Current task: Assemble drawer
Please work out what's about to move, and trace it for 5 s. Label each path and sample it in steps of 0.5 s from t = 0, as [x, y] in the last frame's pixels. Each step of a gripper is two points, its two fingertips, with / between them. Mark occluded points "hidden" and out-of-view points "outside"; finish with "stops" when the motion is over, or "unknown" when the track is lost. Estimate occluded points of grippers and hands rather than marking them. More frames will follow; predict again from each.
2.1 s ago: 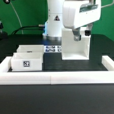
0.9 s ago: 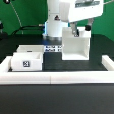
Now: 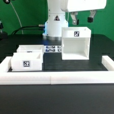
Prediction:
white drawer housing: [76, 43] [76, 43] [76, 43] [76, 43] [76, 43] [74, 43] [74, 44] [76, 45] [80, 49] [84, 53] [86, 55]
gripper: [77, 24]/[89, 22] [74, 23]/[89, 22] [78, 25]/[93, 24] [78, 29]/[93, 28] [79, 33]/[93, 32] [85, 33]/[87, 33] [86, 33]/[87, 33] [88, 34]/[88, 34] [92, 37]/[93, 37] [98, 40]/[99, 40] [100, 42]/[102, 42]

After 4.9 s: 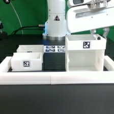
white drawer housing: [86, 55] [86, 54] [84, 53] [87, 53] [89, 52] [94, 52] [96, 51] [98, 52] [99, 54] [99, 55] [98, 55]
gripper: [100, 42]/[102, 42] [101, 42]/[102, 42] [102, 41]/[103, 41] [102, 41]/[103, 41] [101, 41]/[102, 41] [101, 41]/[102, 41] [102, 41]/[103, 42] [104, 44]/[104, 44] [107, 45]/[107, 45] [107, 46]/[108, 46] [105, 45]/[112, 47]

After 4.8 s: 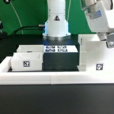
gripper: [105, 46]/[110, 47] [105, 45]/[112, 47] [97, 32]/[108, 31] [90, 33]/[108, 31] [83, 33]/[104, 29] [77, 33]/[99, 29] [48, 36]/[69, 33] [46, 38]/[66, 35] [41, 45]/[60, 43] [41, 46]/[60, 44] [31, 52]/[49, 51]

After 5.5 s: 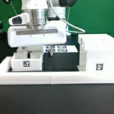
small white drawer with knob: [27, 62] [27, 62] [27, 62] [27, 61] [27, 61] [27, 60] [30, 60] [34, 61] [37, 61] [42, 62] [46, 62]
gripper: [30, 58]/[48, 56] [31, 62]/[48, 61] [32, 63]/[47, 61] [39, 62]/[40, 62] [39, 62]/[40, 62] [40, 60]/[41, 60] [41, 59]/[42, 59] [44, 59]/[45, 59] [44, 59]/[44, 59] stops

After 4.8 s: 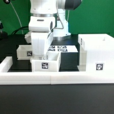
small white drawer with knob: [46, 62] [48, 63] [54, 64] [58, 65] [63, 65] [65, 65] [67, 66] [69, 67] [69, 67] stops
gripper: [44, 59]/[44, 59] [44, 59]/[45, 59] [52, 62]/[52, 61] [53, 62]/[53, 62] [60, 62]/[60, 62] [59, 62]/[59, 62] [60, 64]/[60, 63] [61, 65]/[61, 64] [63, 65]/[62, 65] stops

